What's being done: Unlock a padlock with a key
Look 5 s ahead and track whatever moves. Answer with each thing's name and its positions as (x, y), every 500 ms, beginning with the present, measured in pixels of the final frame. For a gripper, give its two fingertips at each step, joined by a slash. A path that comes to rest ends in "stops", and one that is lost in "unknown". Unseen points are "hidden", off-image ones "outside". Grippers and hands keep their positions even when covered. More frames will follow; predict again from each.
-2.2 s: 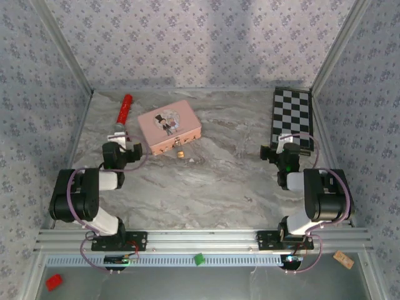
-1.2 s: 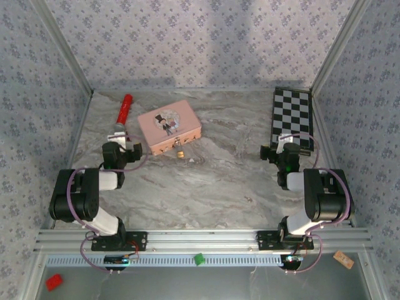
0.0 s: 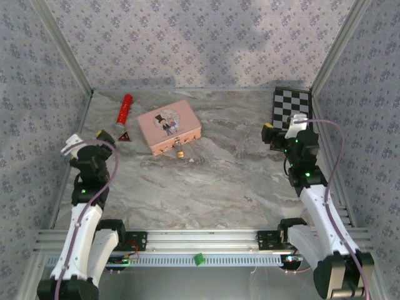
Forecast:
small silver key: (248, 199) (248, 199) (248, 199) (248, 199) hidden hidden hidden hidden hidden (220, 154) (207, 146)
robot's left gripper: (78, 150)/(96, 132) (114, 166)/(130, 153) (155, 170)/(174, 166) (163, 174)/(183, 171) (160, 176)/(180, 172) (160, 177)/(179, 173) (160, 177)/(180, 173) (160, 177)/(180, 173) (164, 172)/(184, 169) (180, 148)/(194, 147) (193, 140)/(200, 140)
robot's right gripper: (270, 124)/(295, 125) (273, 146)/(292, 157) (259, 183)/(278, 193) (250, 196)/(263, 202) (246, 196)/(254, 199) (247, 196)/(252, 199) (248, 198)/(253, 200) (251, 199)/(252, 200) (240, 178)/(240, 178) (225, 152)/(225, 152) (211, 147)/(211, 147)

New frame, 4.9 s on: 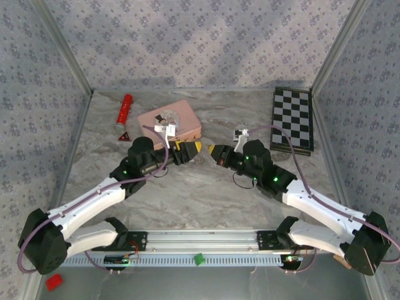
robot's left gripper: (191, 140)/(199, 141) (199, 140)/(205, 141) (200, 141)/(204, 142) (200, 142)/(202, 143) (200, 143)/(201, 143) (196, 140)/(197, 140) (195, 135)/(195, 135) (199, 141)/(199, 141) stops
robot's right gripper: (212, 147)/(212, 147) (208, 148)/(208, 148) (208, 148)/(208, 148) (208, 149)/(208, 149) (207, 149)/(207, 149) (207, 148)/(220, 151) (208, 151)/(214, 146) (204, 150)/(206, 146) stops

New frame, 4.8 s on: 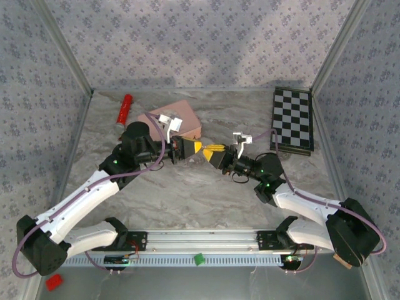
small silver key: (204, 147) (204, 147) (205, 147) (205, 147) (214, 144) (221, 151) (223, 156) (223, 158) stops
robot's left gripper: (200, 141)/(200, 141) (200, 141)/(201, 141) (201, 141)/(201, 141) (201, 141)/(201, 141) (186, 136)/(196, 140) (164, 145)/(177, 142) (170, 157)/(185, 155) (172, 153)/(184, 152) (174, 151)/(184, 150) (177, 149)/(184, 148) (185, 146)/(189, 146)
robot's right gripper: (205, 148)/(205, 146) (206, 147)/(206, 145) (207, 146)/(207, 145) (207, 145)/(207, 145) (215, 142)/(215, 142) (228, 148)/(228, 148) (227, 159)/(227, 159) (229, 161)/(229, 161) stops

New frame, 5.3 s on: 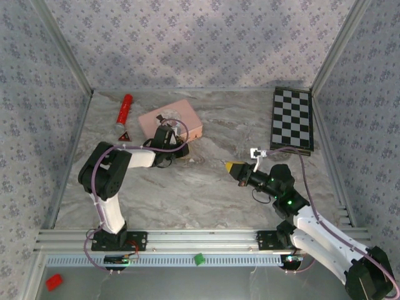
small silver key: (223, 161) (215, 168) (204, 176) (198, 169) (197, 167) (195, 165) (194, 163) stops
robot's left gripper: (186, 146)/(188, 146) (186, 151)/(187, 150) (188, 149)/(189, 148) (189, 151)/(190, 149) (190, 153)/(191, 152) stops
robot's right gripper: (228, 162)/(228, 162) (220, 168)/(220, 168) (205, 175)/(205, 175) (201, 169)/(201, 169) (200, 167)/(200, 167) (200, 166)/(200, 166) (199, 164)/(199, 164) (198, 164)/(198, 164) (197, 162)/(197, 162) stops

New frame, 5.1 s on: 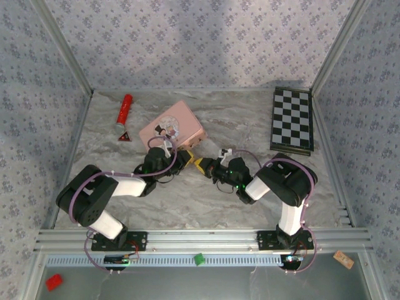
pink box: (173, 129) (175, 135) (172, 138) (169, 138) stops
brass padlock: (190, 157) (191, 163) (188, 165) (186, 165) stops
small silver key: (193, 161) (194, 168) (191, 171) (189, 170) (188, 170) hidden hidden hidden hidden hidden hidden
robot's left gripper: (192, 153)/(192, 152) (190, 161)/(191, 159) (188, 161)/(190, 160) (185, 161)/(186, 159) (184, 162)/(185, 160) stops
robot's right gripper: (197, 160)/(197, 160) (200, 161)/(203, 166) (194, 171)/(200, 169) (192, 183)/(201, 171) (190, 174)/(196, 165) (189, 173)/(193, 167) (188, 172)/(191, 168) stops

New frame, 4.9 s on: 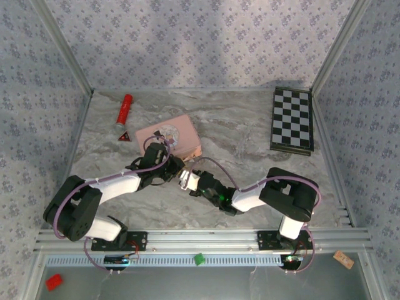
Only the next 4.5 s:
robot's left gripper: (183, 164)/(184, 162) (184, 161)/(185, 159) (185, 159)/(187, 158) (186, 160)/(187, 159) (186, 162)/(190, 157) (185, 163)/(191, 155) (173, 166)/(184, 154) (139, 159)/(156, 149) (140, 157)/(157, 148) (142, 155)/(158, 146)
robot's right gripper: (188, 172)/(189, 170) (190, 168)/(190, 168) (191, 168)/(192, 168) (192, 168)/(192, 168) (194, 170)/(194, 170) (195, 171)/(195, 171) (196, 171)/(196, 171) (195, 173)/(195, 173) (193, 175)/(197, 174) (195, 171)/(201, 170)

